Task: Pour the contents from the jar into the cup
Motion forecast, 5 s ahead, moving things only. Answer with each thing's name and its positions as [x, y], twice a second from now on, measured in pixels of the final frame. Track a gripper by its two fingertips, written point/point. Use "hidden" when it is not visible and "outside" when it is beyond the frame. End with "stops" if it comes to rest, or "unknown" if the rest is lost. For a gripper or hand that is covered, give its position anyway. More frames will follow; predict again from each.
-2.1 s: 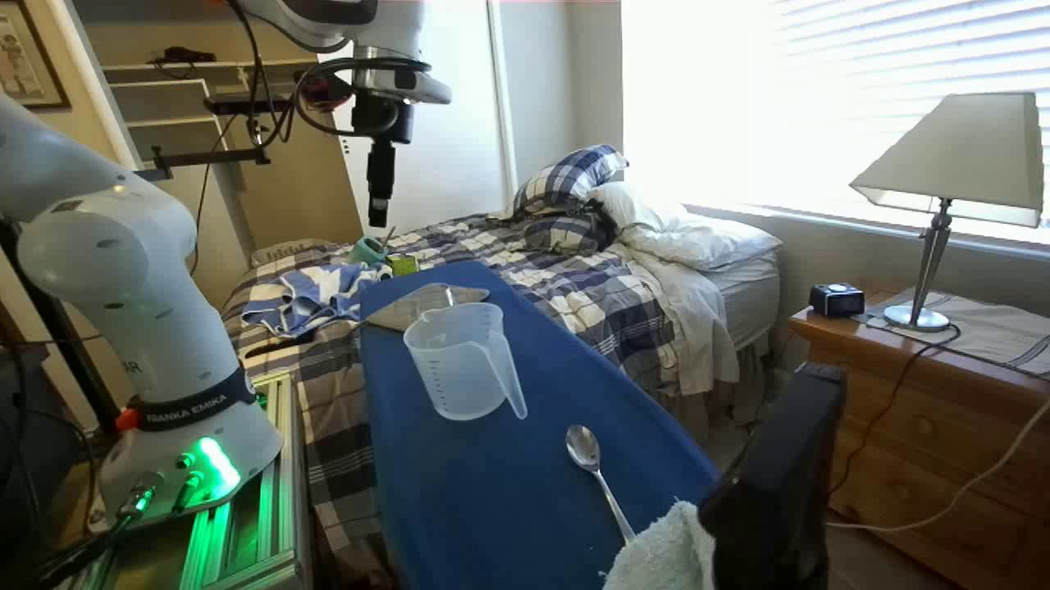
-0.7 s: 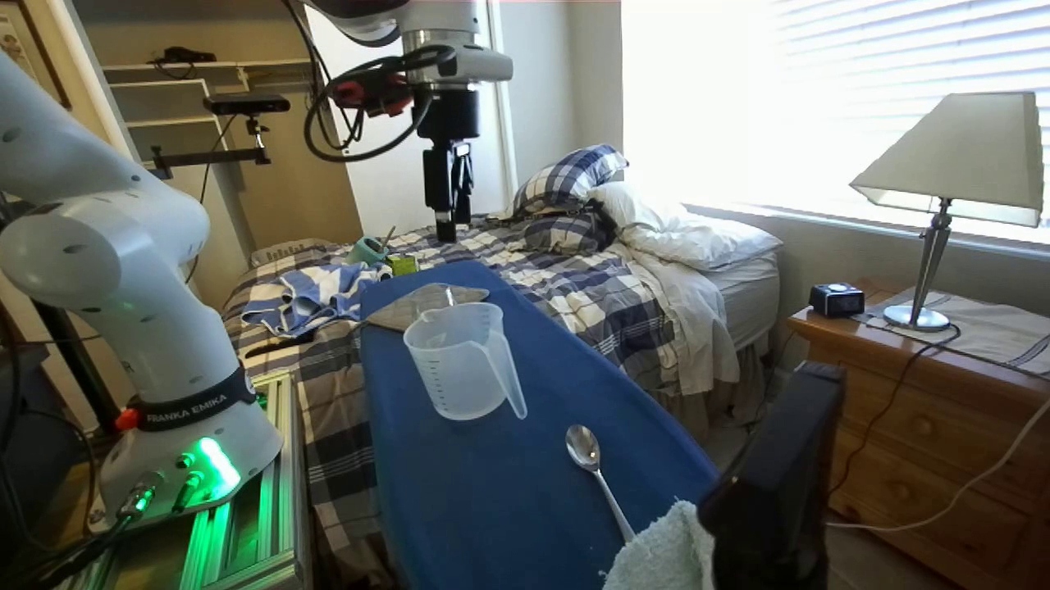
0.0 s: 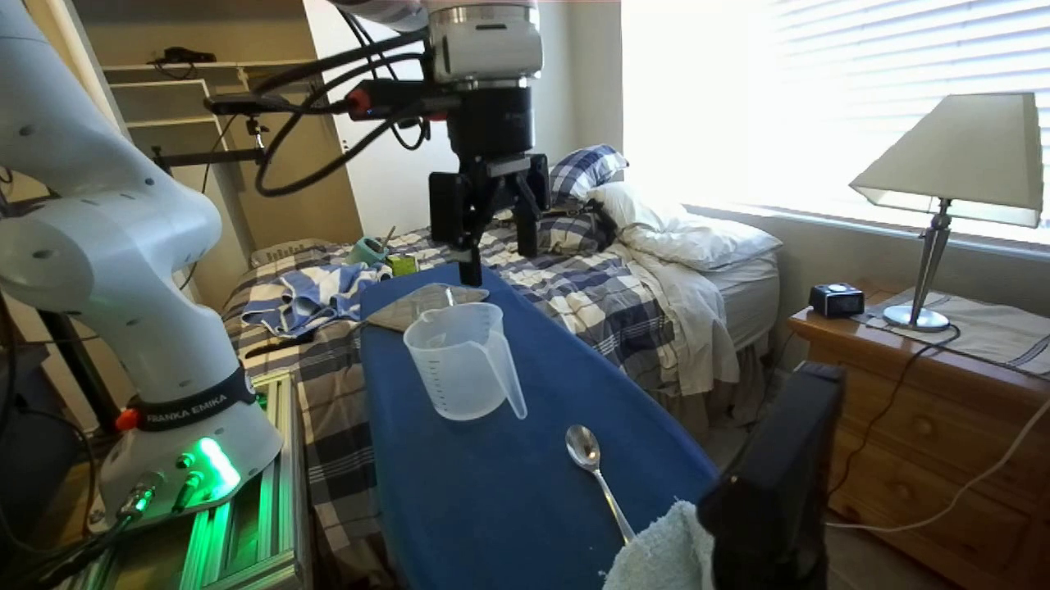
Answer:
gripper: [474, 282]/[526, 257] [466, 319]/[524, 293] [454, 364]/[518, 336] [457, 384]/[522, 356] [466, 382]/[529, 355] [467, 381]/[527, 356] [485, 381]/[515, 368] [493, 380]/[516, 370] [497, 379]/[513, 371] [498, 378]/[515, 370] [508, 367]/[525, 360]

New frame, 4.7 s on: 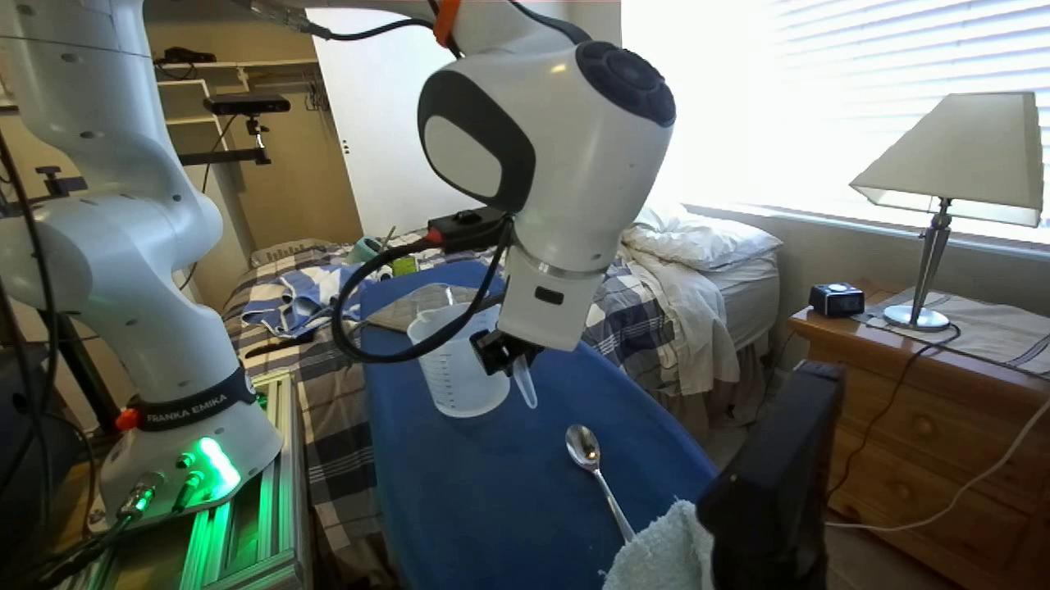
translucent plastic measuring jug: [466, 357] [474, 339] [483, 320] [479, 312] [473, 306] [468, 300] [468, 300] [468, 299] [476, 285] [477, 271] [478, 264]
gripper: [501, 374]/[518, 366] [510, 364]/[527, 357] [519, 335]/[535, 327] [517, 300]/[531, 293] [505, 288]/[518, 281] [505, 287]/[516, 278] [504, 284]/[515, 275] [505, 284]/[515, 274] [511, 266]/[519, 256] [513, 247]/[519, 238] [507, 231]/[512, 222]

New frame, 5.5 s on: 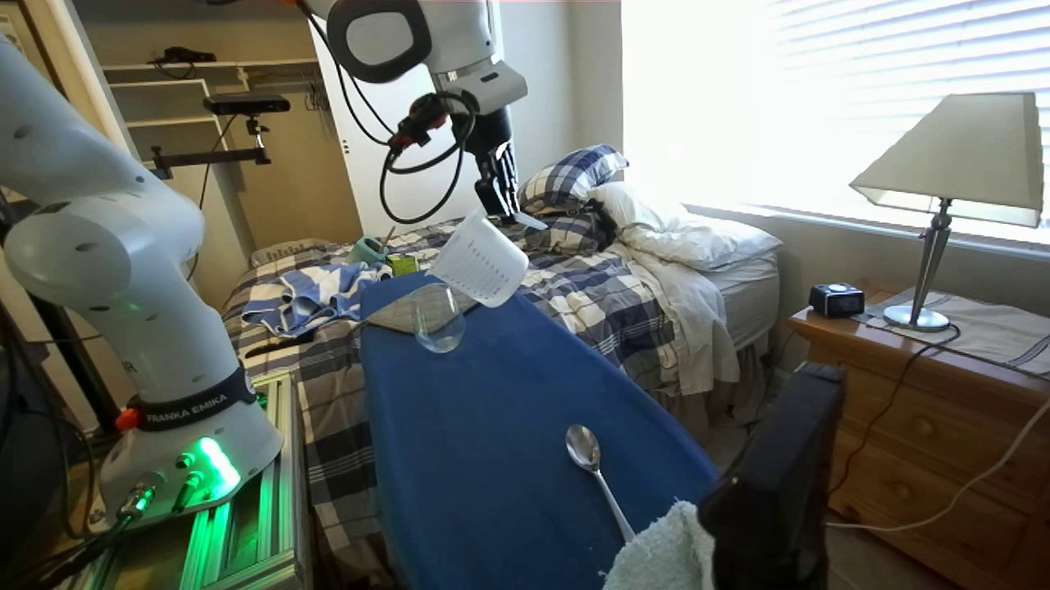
translucent plastic measuring jug: [481, 259] [481, 259] [479, 255] [479, 250] [481, 247] [482, 245] [481, 237] [478, 231] [476, 225] stops
gripper: [510, 226]/[513, 218] [506, 225]/[508, 217] [504, 221]/[505, 213] [501, 213]/[501, 206] [500, 210]/[499, 202] [501, 205]/[500, 198] [498, 199]/[497, 192] [492, 192]/[490, 186] [488, 186]/[485, 180] [488, 180]/[484, 174] [488, 177]/[484, 171]

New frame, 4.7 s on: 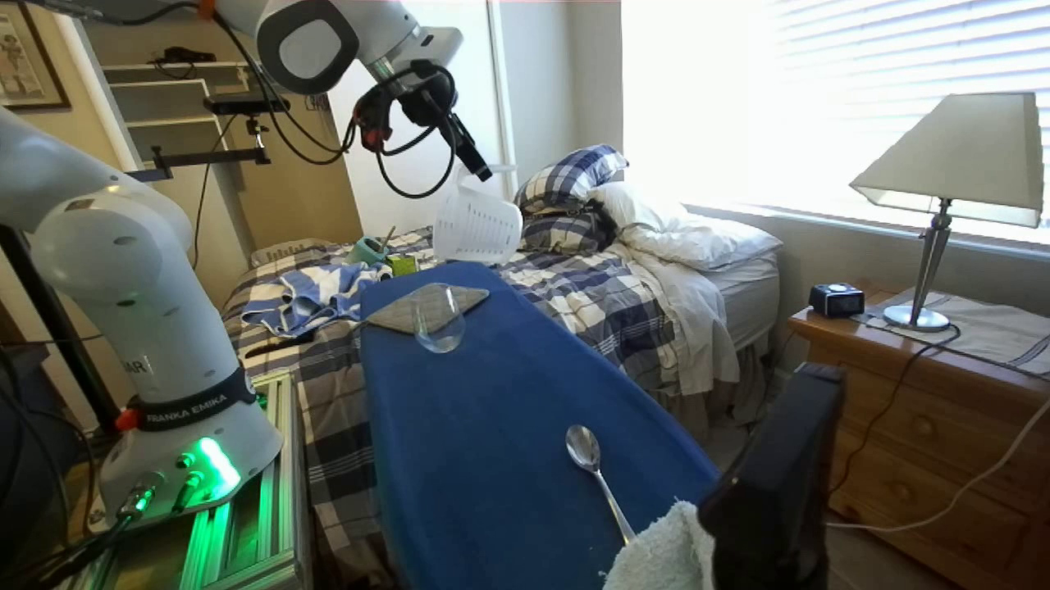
translucent plastic measuring jug: [477, 220] [479, 217] [480, 213] [480, 208] [478, 204] [477, 200] [477, 198] [476, 197] stops
gripper: [488, 179]/[484, 173] [489, 175]/[484, 169] [490, 171]/[485, 165] [488, 164]/[483, 158] [486, 157]/[481, 151] [485, 153]/[480, 147] [484, 151]/[479, 145] [482, 150]/[477, 144] stops

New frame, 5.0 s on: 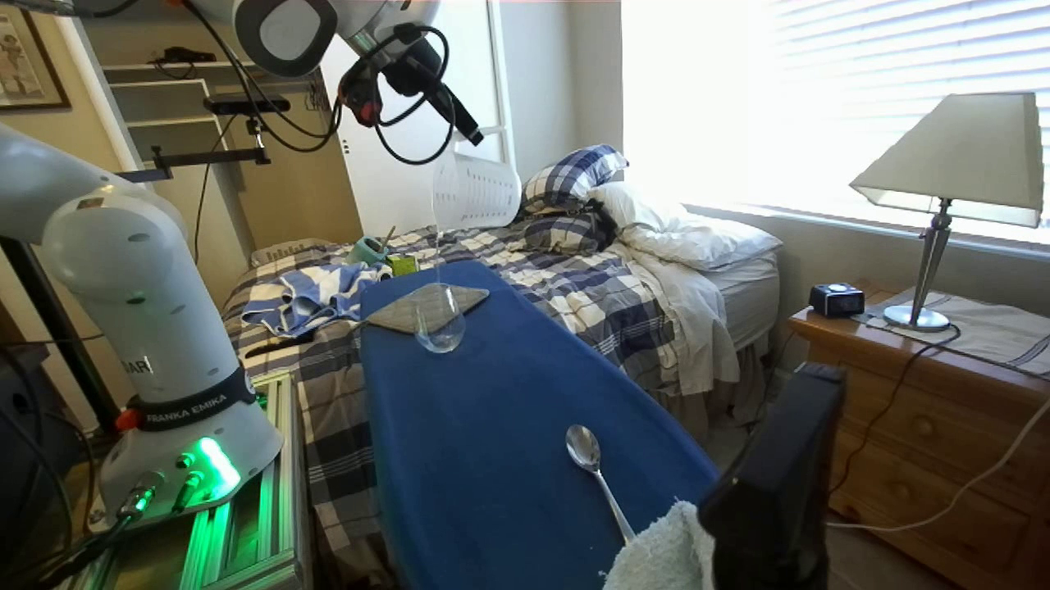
translucent plastic measuring jug: [474, 190] [474, 190] [474, 190] [474, 189] [474, 187] [475, 188] [477, 194] [478, 205] [480, 215] [481, 228] [482, 236]
gripper: [480, 143]/[475, 138] [480, 143]/[475, 138] [480, 143]/[475, 138] [480, 142]/[474, 137] [479, 139]/[473, 134] [480, 138]/[474, 133] [483, 143]/[477, 138] [485, 155]/[481, 150] [490, 170]/[487, 163] [493, 188]/[492, 180] [499, 194]/[499, 185]

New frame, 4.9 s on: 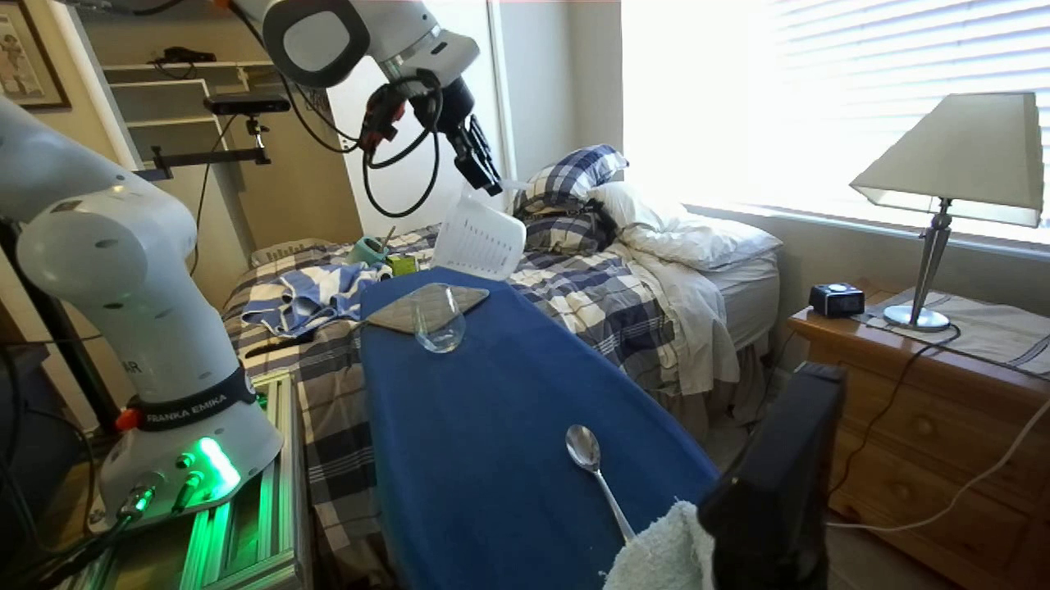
translucent plastic measuring jug: [481, 236] [488, 234] [485, 257] [481, 282] [479, 306] [479, 321] [477, 330] [475, 339] [474, 347] [473, 355] [480, 360]
gripper: [498, 195]/[498, 186] [511, 193]/[514, 184] [516, 219]/[523, 208] [515, 253]/[528, 242] [511, 291]/[526, 280] [509, 317]/[526, 308] [506, 332]/[525, 324] [500, 347]/[518, 341] [498, 355]/[516, 349] [485, 358]/[533, 341] [491, 340]/[554, 316]

